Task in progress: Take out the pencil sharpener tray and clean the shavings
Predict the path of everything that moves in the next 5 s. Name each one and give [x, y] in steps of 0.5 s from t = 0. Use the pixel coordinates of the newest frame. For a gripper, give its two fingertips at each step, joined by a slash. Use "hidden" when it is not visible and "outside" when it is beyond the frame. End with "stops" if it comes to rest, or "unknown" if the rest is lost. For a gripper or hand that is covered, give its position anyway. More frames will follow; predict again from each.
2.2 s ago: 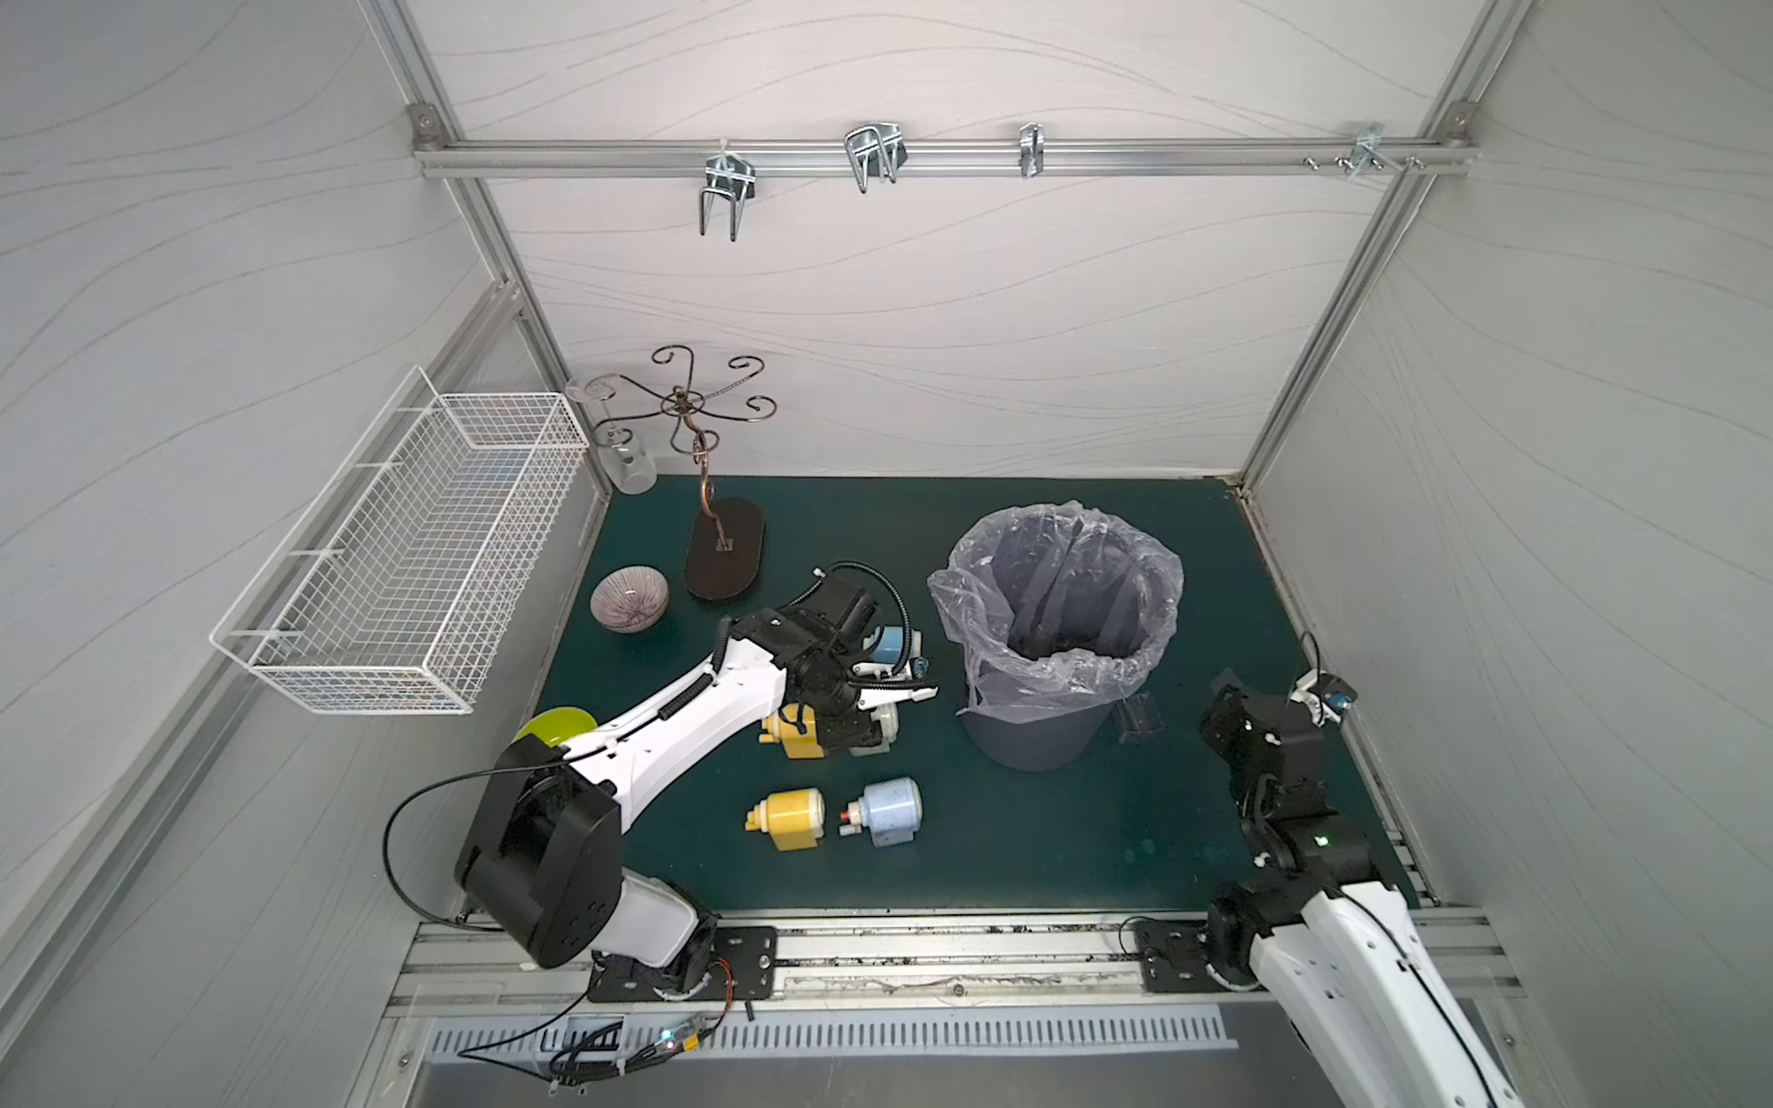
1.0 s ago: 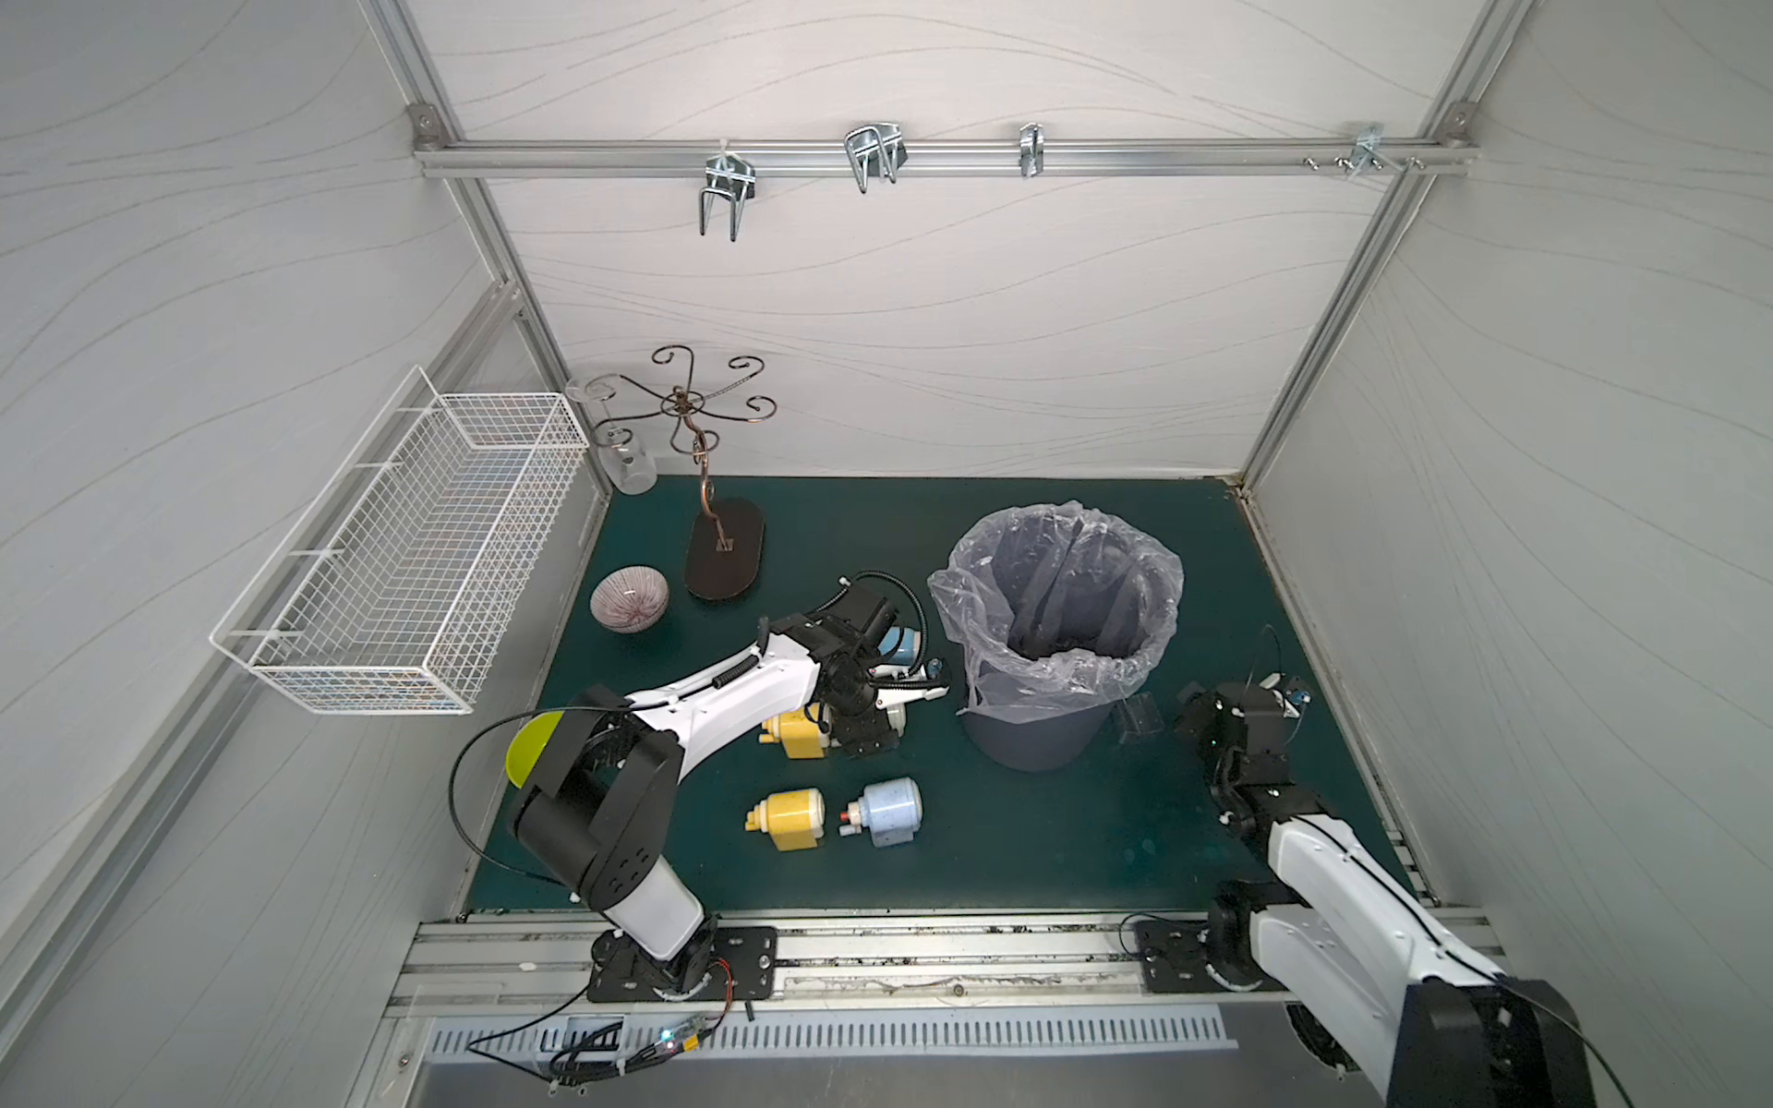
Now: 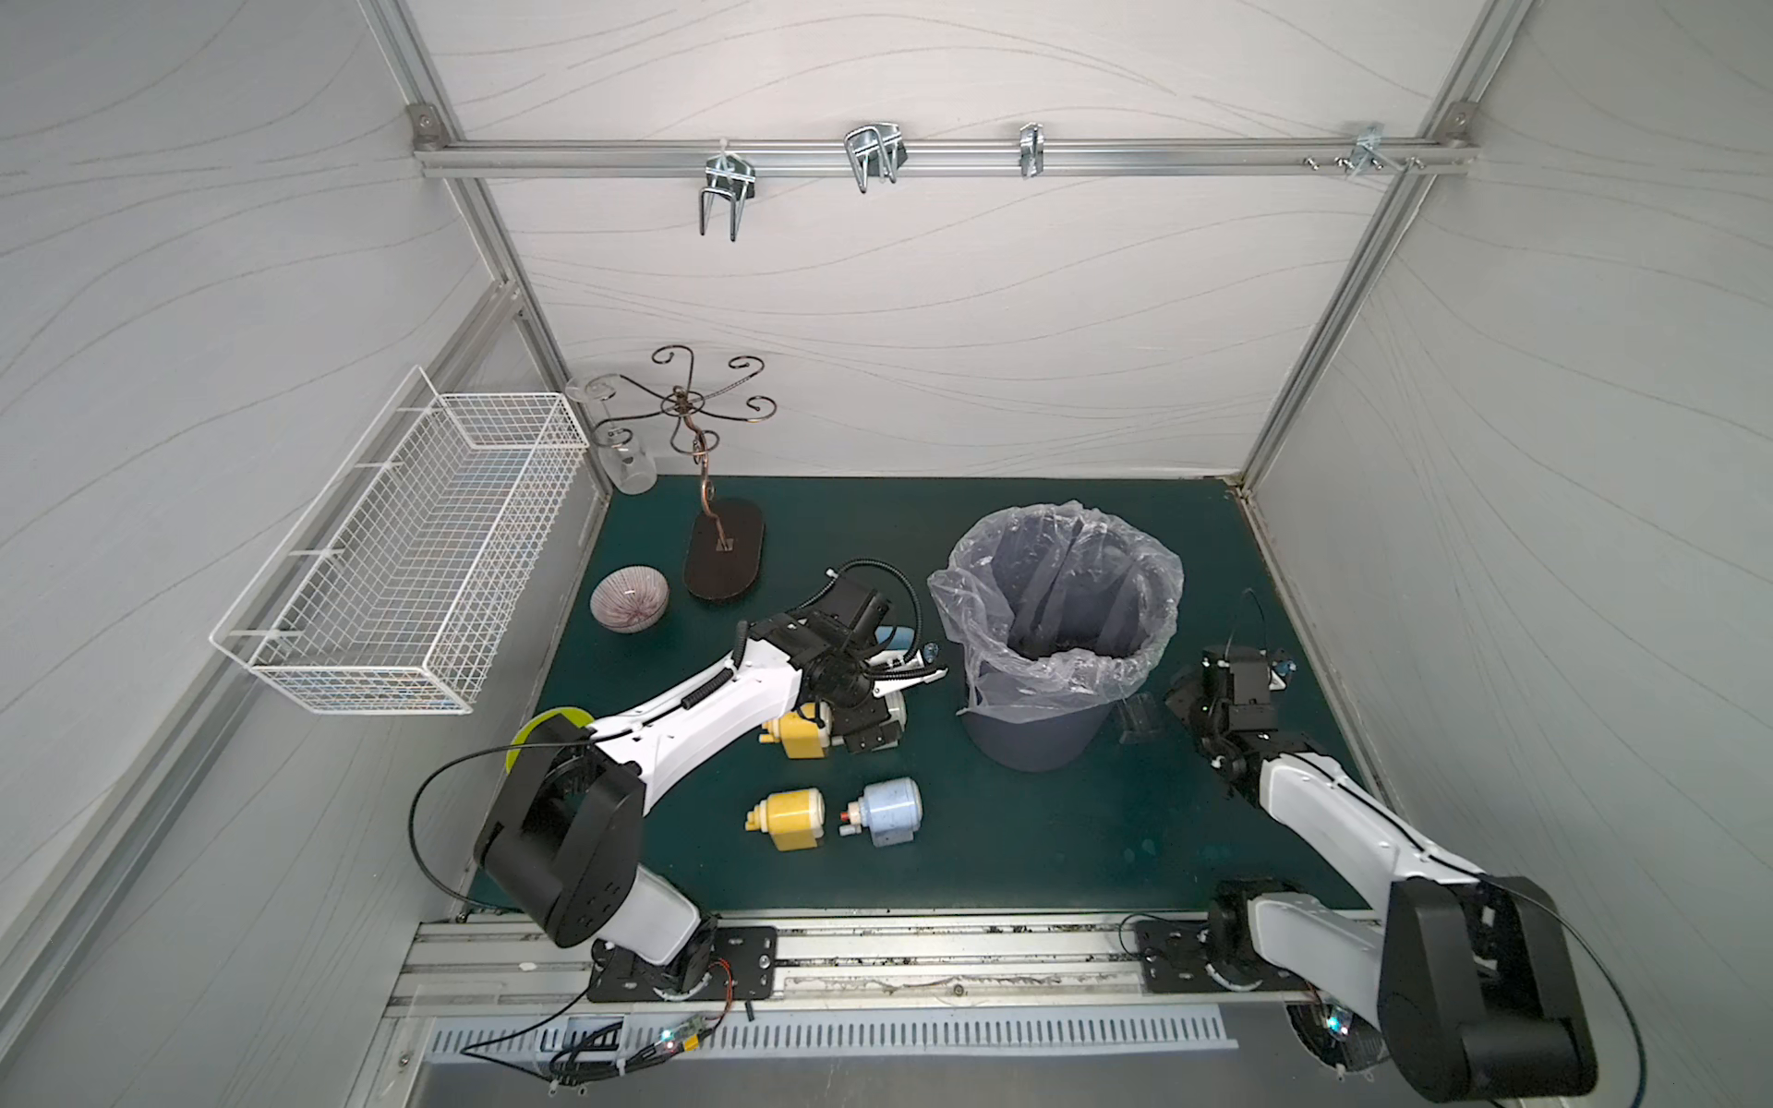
blue pencil sharpener: [889, 654] [889, 654] [889, 654] [889, 654] [889, 654] [890, 654] [891, 654] [884, 637] [854, 655] [834, 715] [824, 755]
grey bin with plastic liner: [1053, 632] [1053, 632] [1053, 632] [1053, 632] [1053, 632] [1053, 632] [1053, 632] [1046, 630] [1024, 627] stops
left gripper: [897, 740]/[886, 687] [900, 709]/[886, 665] [889, 672]/[880, 630] [882, 648]/[878, 606] [888, 661]/[888, 616] [892, 674]/[892, 627] [894, 675]/[894, 630] [885, 657]/[886, 615] [850, 678]/[854, 635] [835, 737]/[839, 694] [828, 776]/[831, 733]
right gripper: [1163, 706]/[1202, 684] [1163, 726]/[1202, 695] [1175, 703]/[1210, 668] [1184, 685]/[1215, 645] [1190, 681]/[1211, 636] [1194, 679]/[1210, 635] [1192, 681]/[1206, 636] [1167, 677]/[1170, 629] [1087, 667]/[1101, 619] [1027, 676]/[1058, 629] [1015, 684]/[1050, 634]

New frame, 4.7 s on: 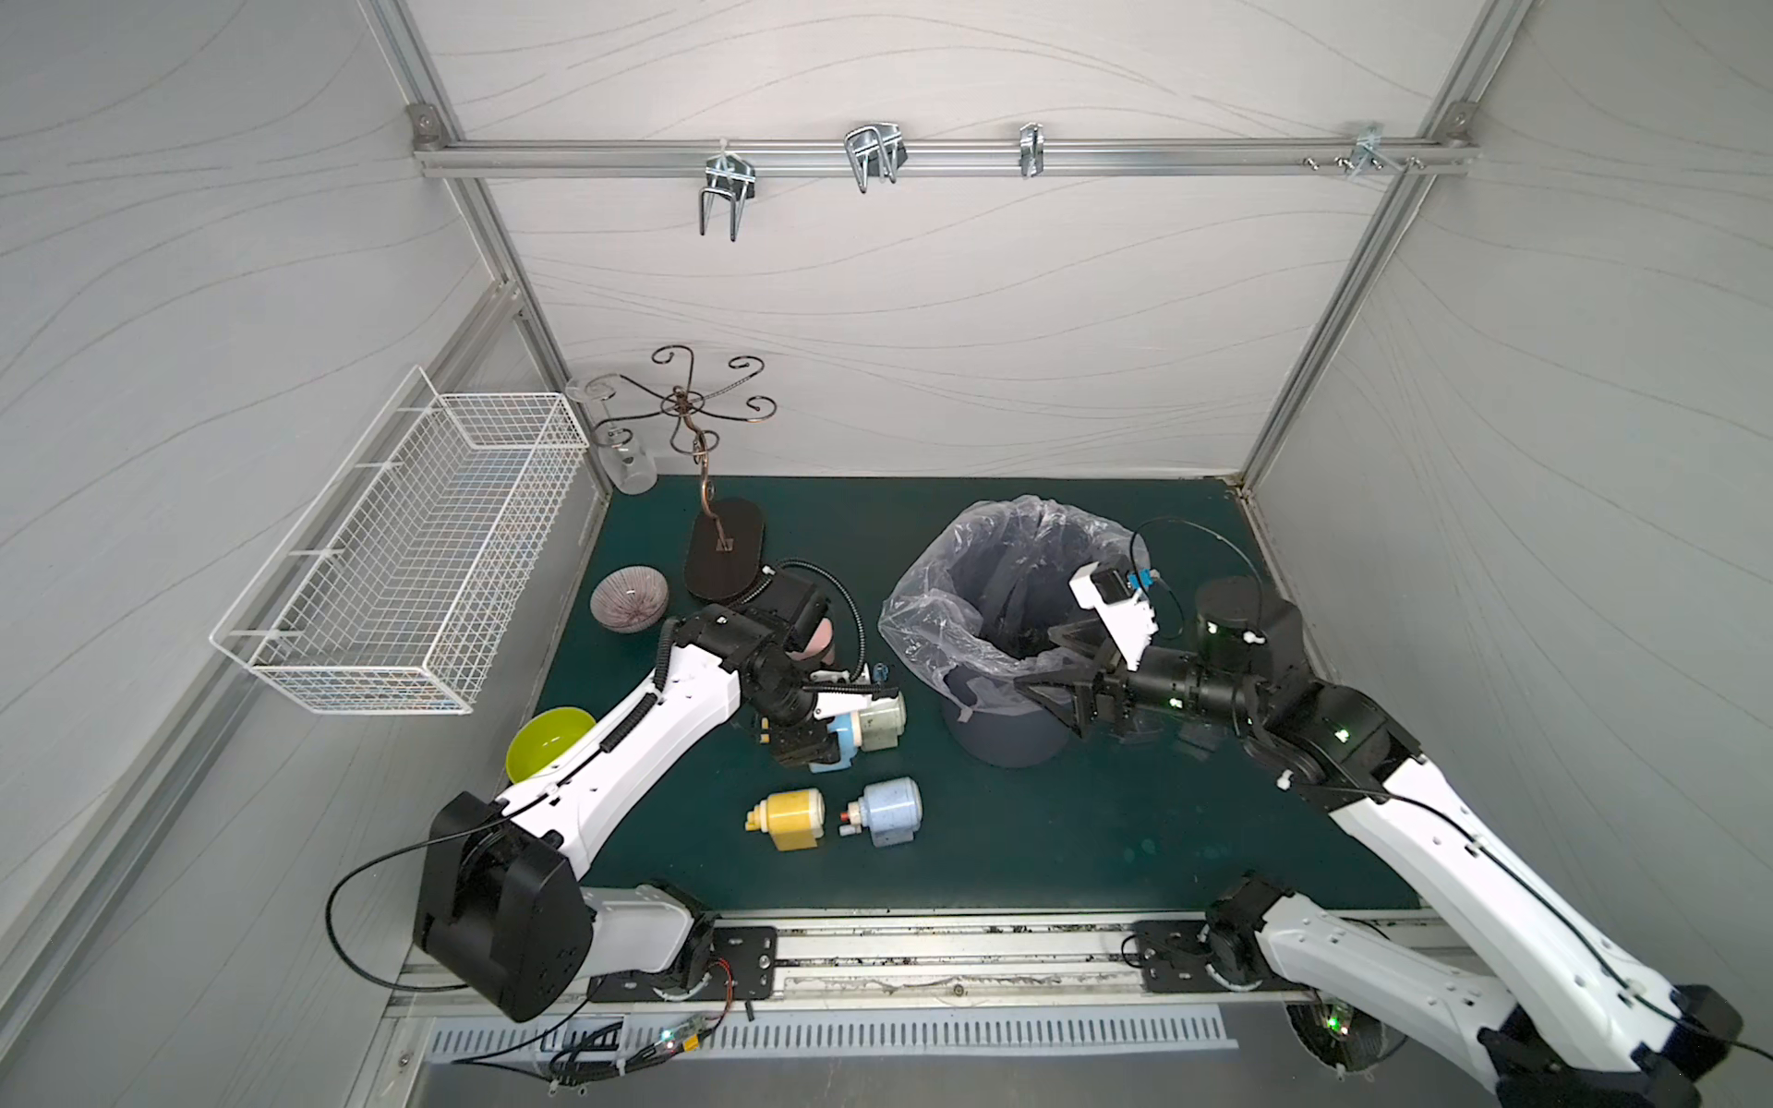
blue pencil sharpener: [828, 740] [821, 766] [835, 789] [878, 809] [885, 816] [888, 817] [891, 815] [892, 814] [892, 814] [888, 817] [871, 828]
left gripper: [834, 759]/[837, 717] [823, 787]/[828, 743] [833, 810]/[839, 766] [873, 828]/[878, 784] [882, 837]/[887, 791] [886, 839]/[891, 792] [890, 838]/[894, 791] [892, 837]/[895, 789] [892, 837]/[895, 789] [888, 839]/[890, 792] [869, 850]/[874, 803]
right gripper: [1014, 684]/[1047, 634] [1016, 684]/[1052, 634] [999, 734]/[1032, 679] [956, 859]/[972, 789] [930, 854]/[947, 789] [920, 851]/[934, 789] [915, 849]/[928, 789] [914, 846]/[924, 791] [916, 845]/[922, 794] [939, 845]/[947, 793] [965, 838]/[977, 783]

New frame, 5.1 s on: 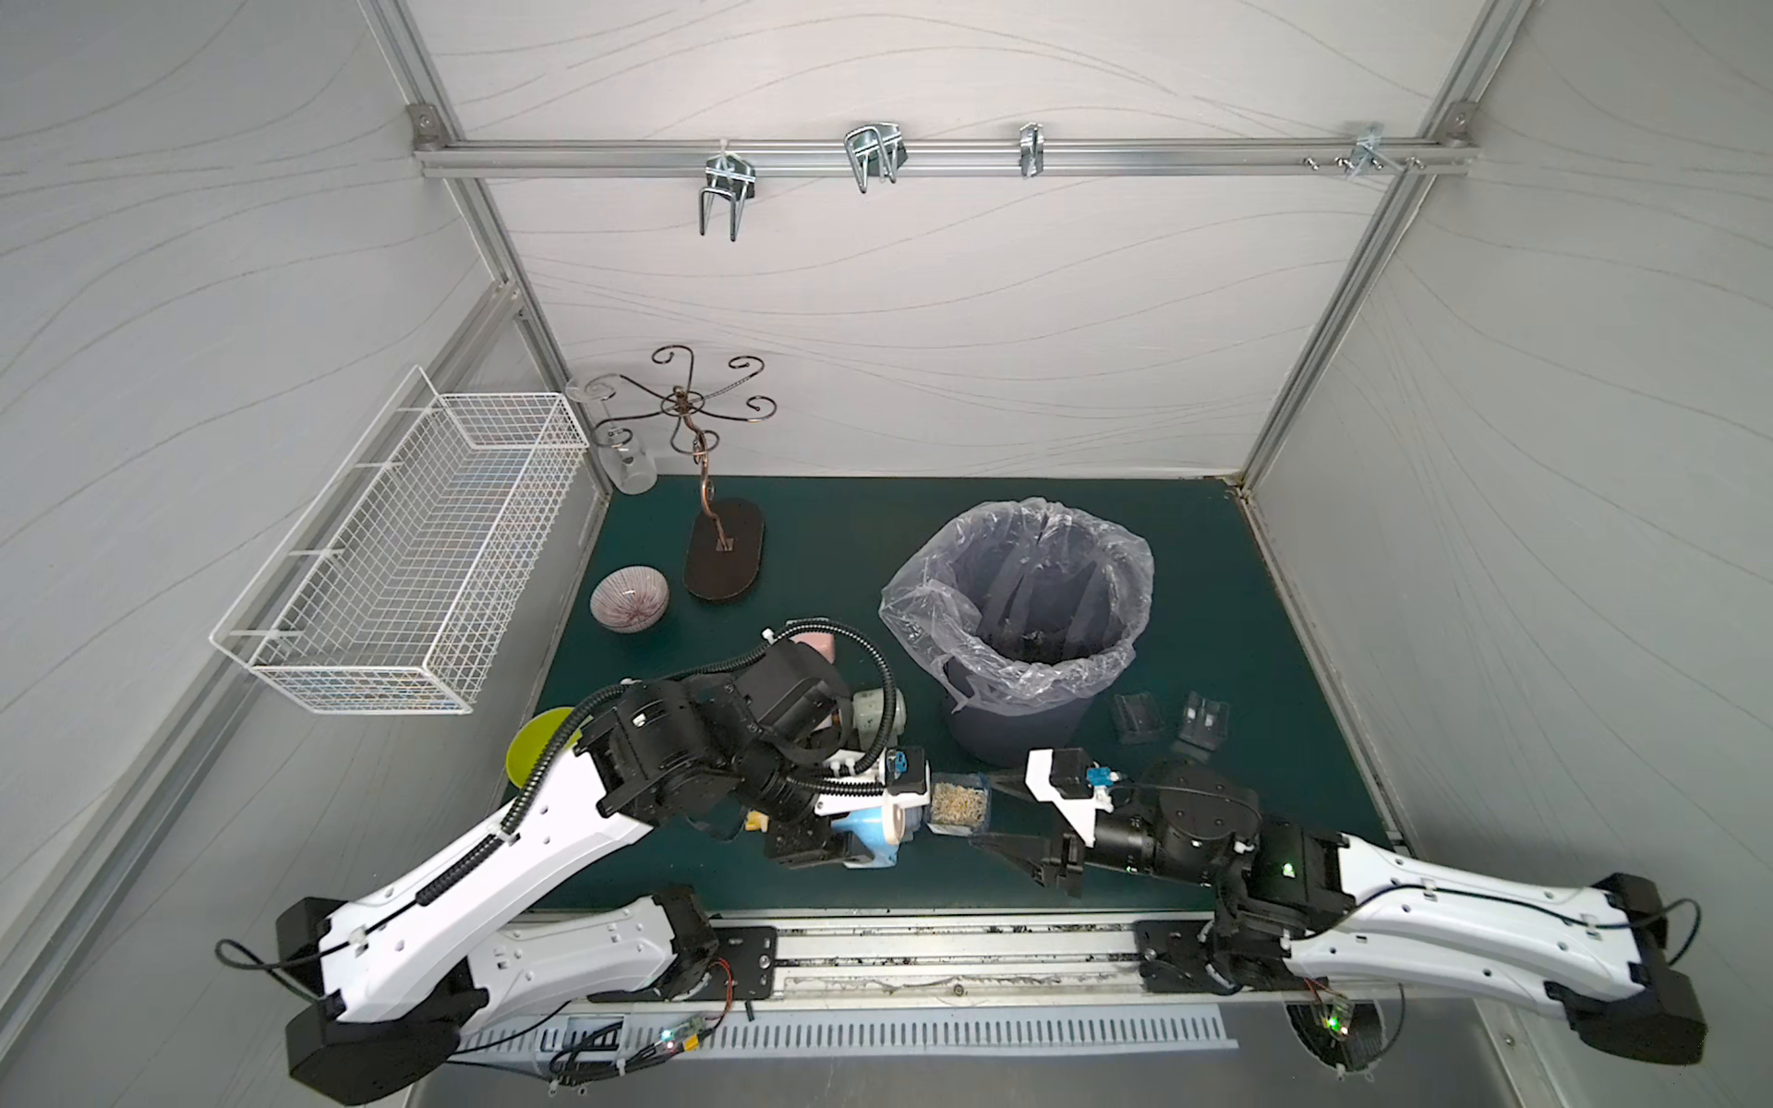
blue pencil sharpener: [867, 831] [851, 839] [851, 839] [848, 839] [848, 839] [848, 837] [848, 834] [845, 825] [845, 717] [851, 640] [869, 639]
translucent blue shavings tray: [958, 806] [1014, 729] [1055, 562] [1048, 558] [1044, 563] [1051, 543] [1044, 535] [1069, 535] [1186, 587] [1283, 648] [1281, 671]
left gripper: [864, 853]/[870, 806] [845, 861]/[853, 814] [845, 861]/[853, 814] [843, 861]/[851, 814] [842, 861]/[851, 814] [842, 861]/[851, 814] [842, 857]/[851, 810] [839, 850]/[848, 803] [848, 737]/[848, 692] [856, 659]/[856, 618] [875, 656]/[875, 614]
right gripper: [970, 837]/[983, 781] [1022, 767]/[1047, 706] [1069, 579]/[1078, 565] [1063, 585]/[1070, 543] [1059, 596]/[1069, 539] [1065, 578]/[1078, 518] [1056, 571]/[1074, 510] [1089, 565]/[1086, 512] [1180, 609]/[1219, 598] [1263, 668]/[1316, 662] [1256, 686]/[1310, 681]

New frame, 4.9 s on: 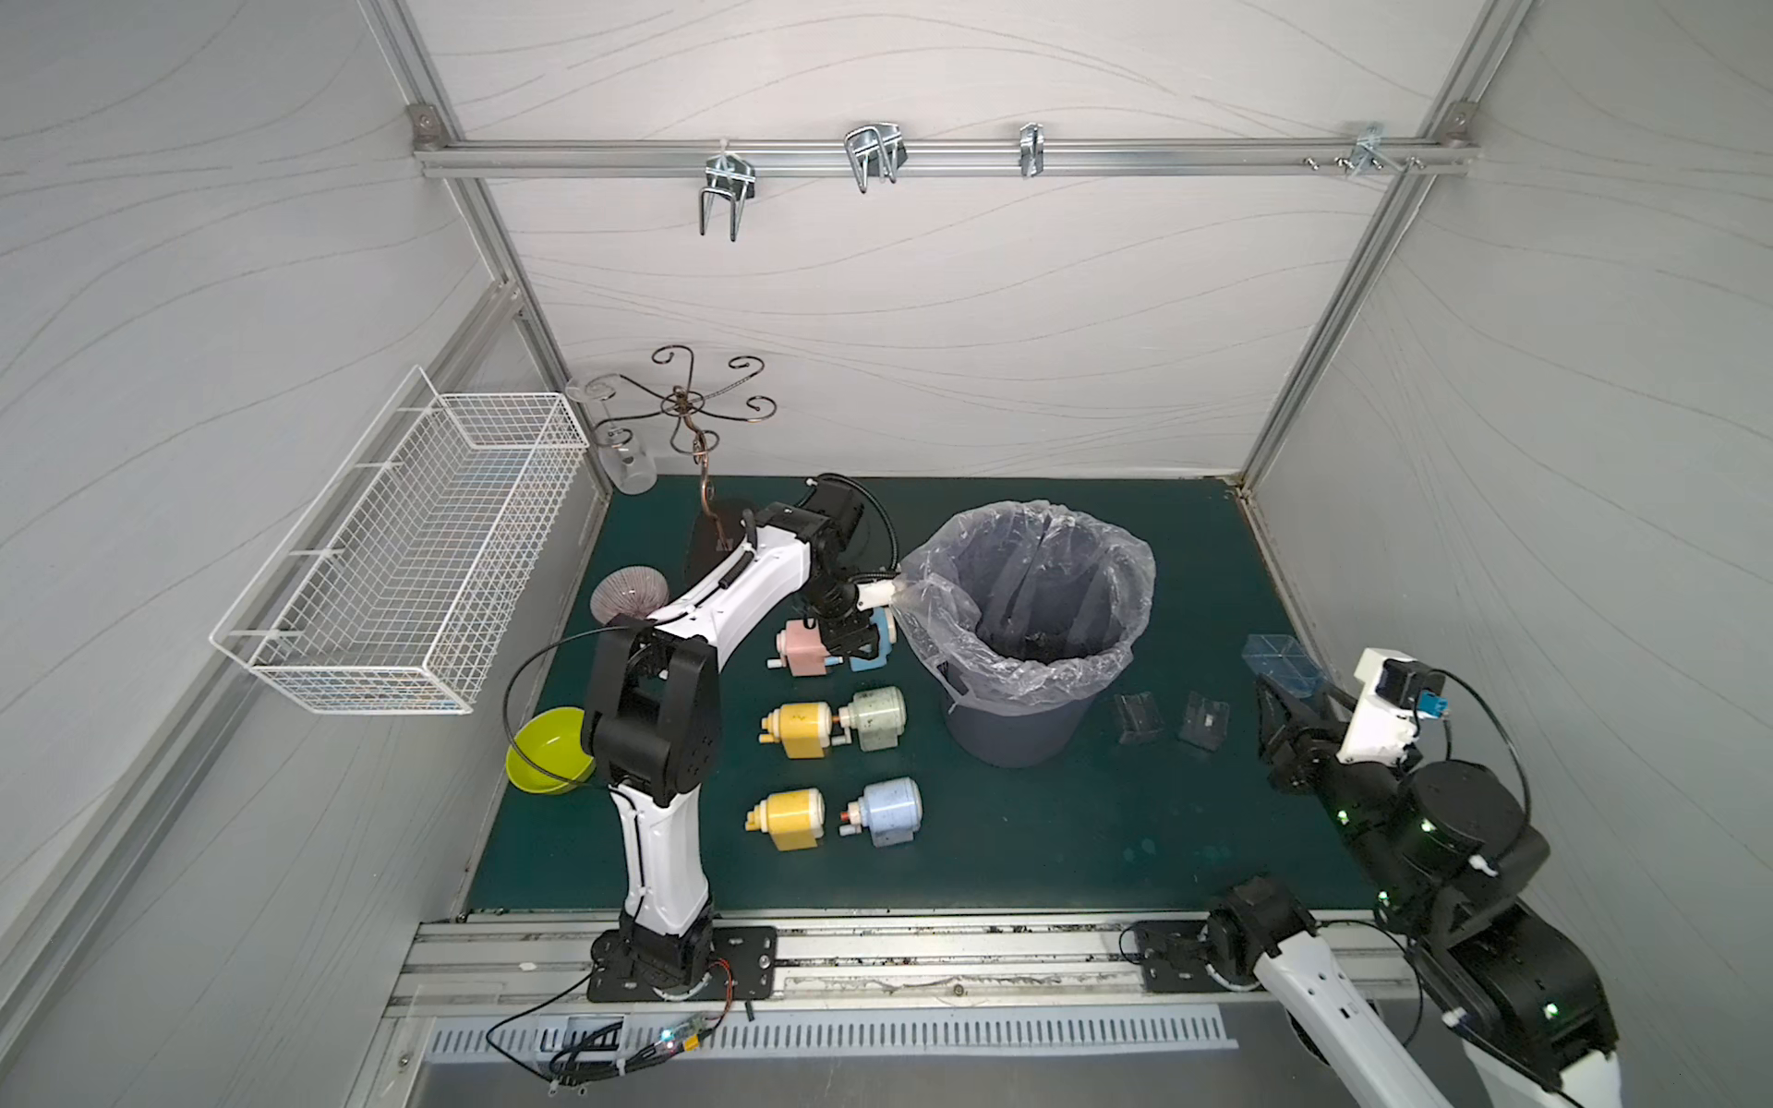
translucent blue shavings tray: [1283, 668] [1275, 681] [1254, 689] [1237, 703] [1230, 683] [1237, 687] [1244, 692] [1252, 698] [1255, 703] stops
left gripper: [873, 656]/[873, 615] [880, 655]/[880, 613] [886, 656]/[884, 612] [886, 659]/[884, 610] [889, 651]/[884, 604] [875, 663]/[866, 619] [859, 676]/[846, 636] [843, 689]/[827, 653] [844, 701]/[826, 670] [846, 713]/[826, 688] [846, 723]/[825, 702]
right gripper: [1258, 684]/[1313, 679] [1250, 692]/[1302, 688] [1232, 693]/[1279, 692] [1217, 698]/[1259, 698] [1214, 688]/[1253, 680] [1219, 689]/[1257, 680] [1224, 691]/[1261, 682] stops

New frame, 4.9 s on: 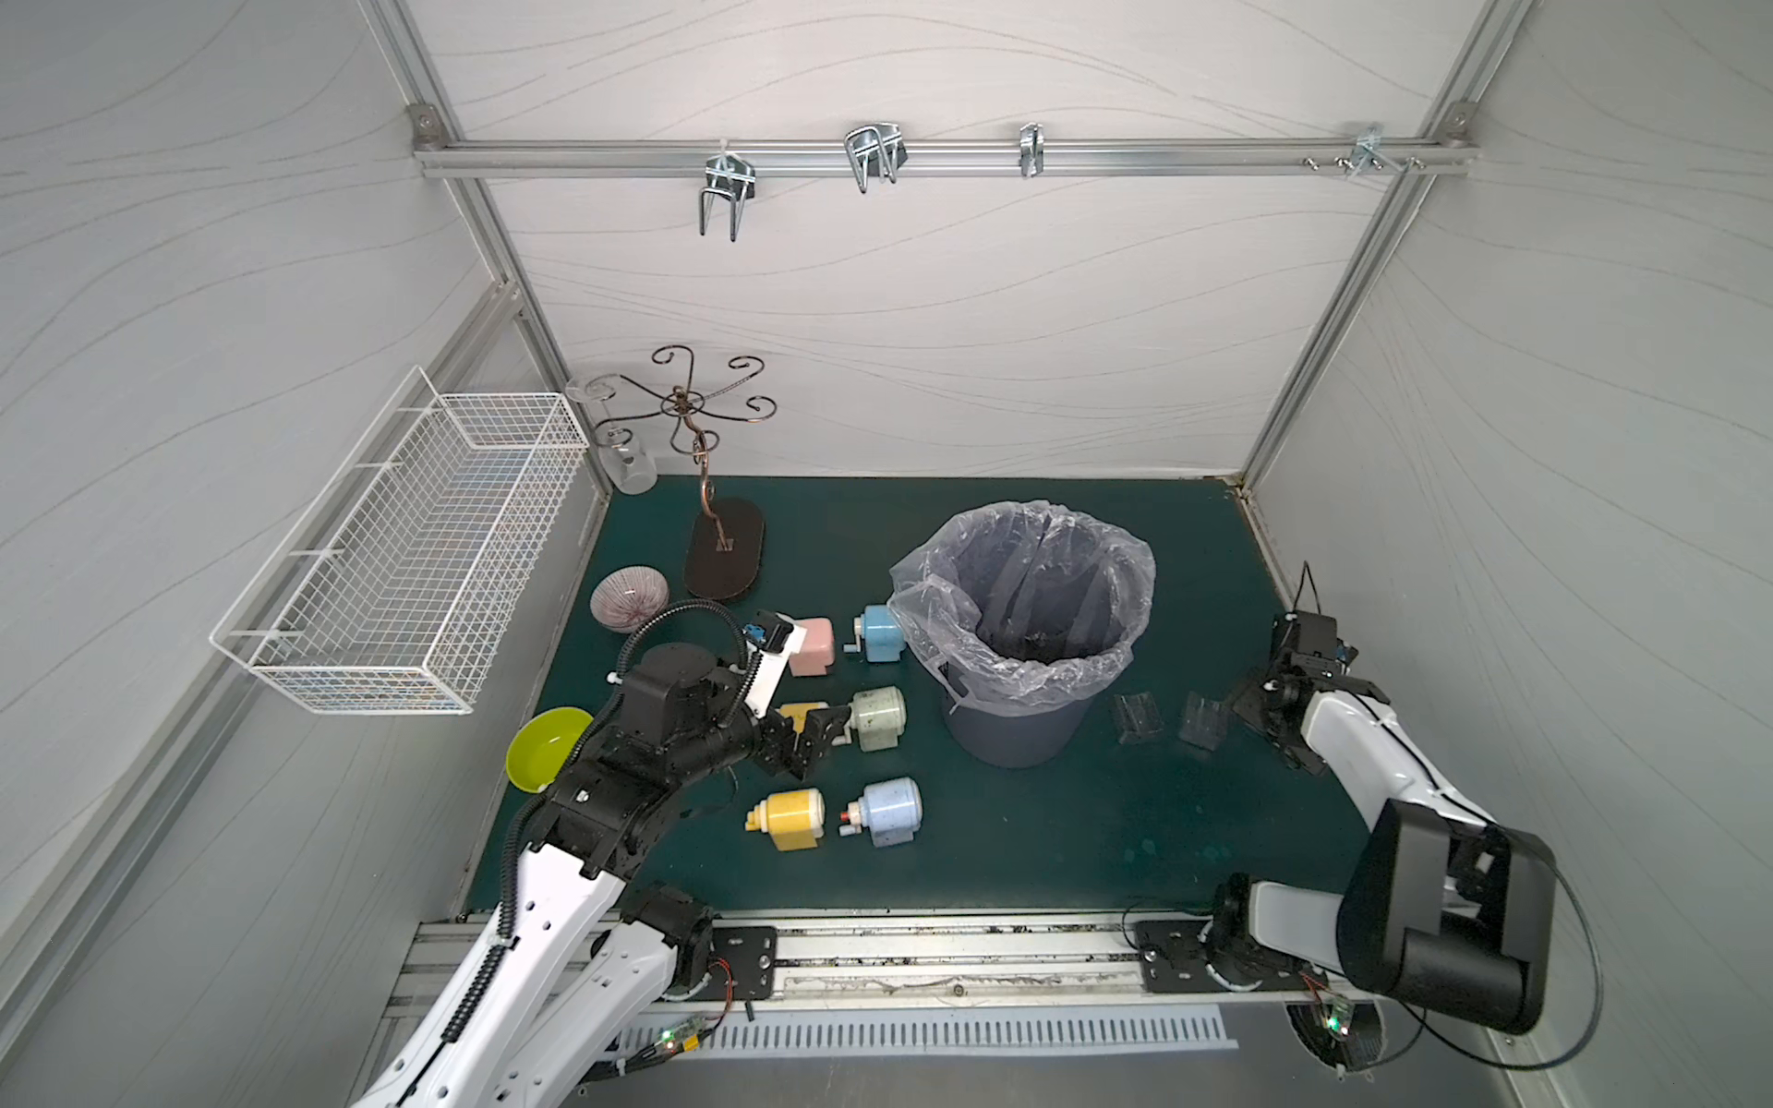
left gripper: [848, 723]/[826, 704] [837, 723]/[821, 691] [825, 714]/[815, 671] [815, 676]/[811, 630] [818, 655]/[815, 610] [817, 666]/[815, 618] [815, 675]/[815, 624] [815, 671]/[815, 626] [816, 668]/[816, 627] [813, 660]/[813, 621] [814, 655]/[817, 612]
right gripper: [1227, 706]/[1263, 684] [1206, 676]/[1236, 641] [1183, 656]/[1202, 611] [1173, 686]/[1167, 631] [1182, 716]/[1164, 649] [1168, 727]/[1146, 659] [1159, 731]/[1136, 663] [1150, 732]/[1130, 666] [1138, 734]/[1123, 670] [1132, 734]/[1119, 673] [1122, 729]/[1103, 666]

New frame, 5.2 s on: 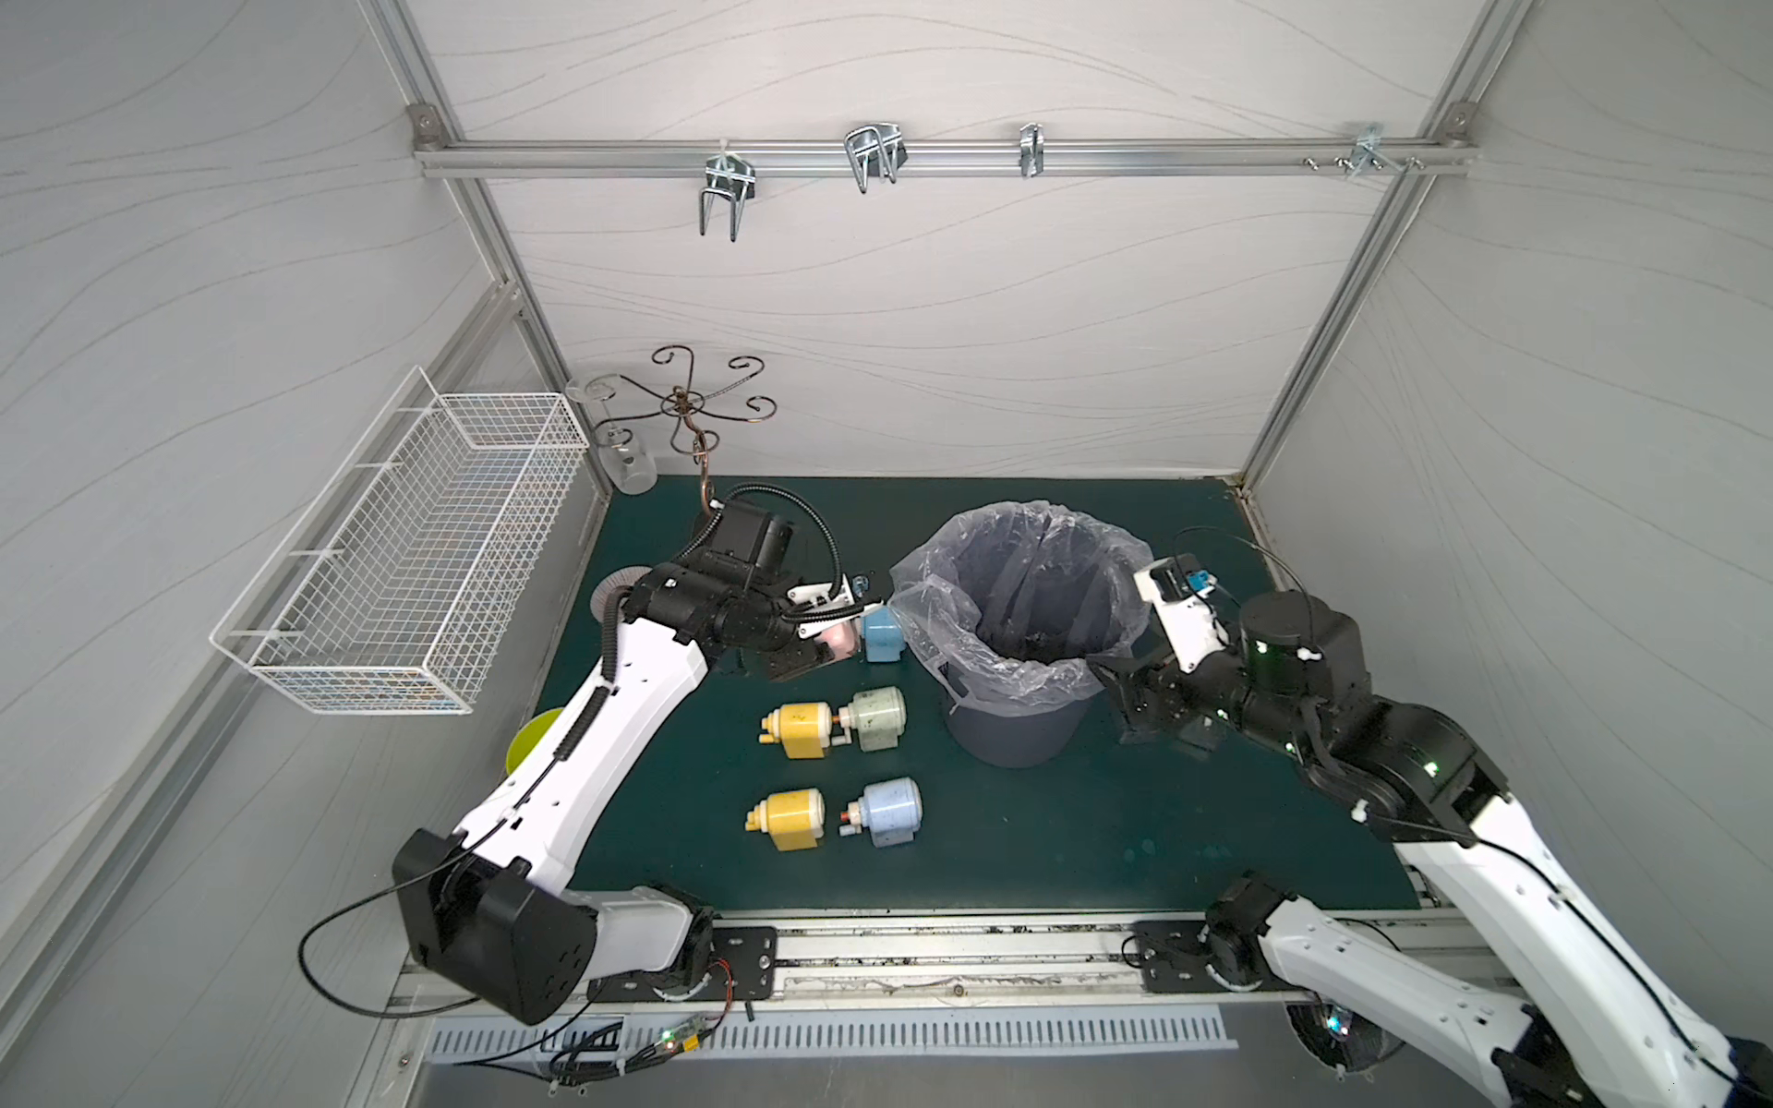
pink pencil sharpener: [826, 634] [859, 690] [878, 742] [884, 751] [884, 753] [882, 756] [881, 758] stops
left gripper: [823, 662]/[828, 615] [853, 720]/[862, 668] [870, 767]/[878, 717] [878, 776]/[884, 726] [878, 778]/[884, 728] [876, 781]/[882, 731] [876, 783]/[881, 733] stops
right gripper: [1114, 723]/[1086, 659] [981, 767]/[1011, 712] [925, 806]/[945, 737] [911, 795]/[928, 731] [907, 786]/[921, 731] [904, 786]/[915, 733] [903, 796]/[914, 732] [903, 798]/[914, 731] [903, 796]/[913, 735] stops

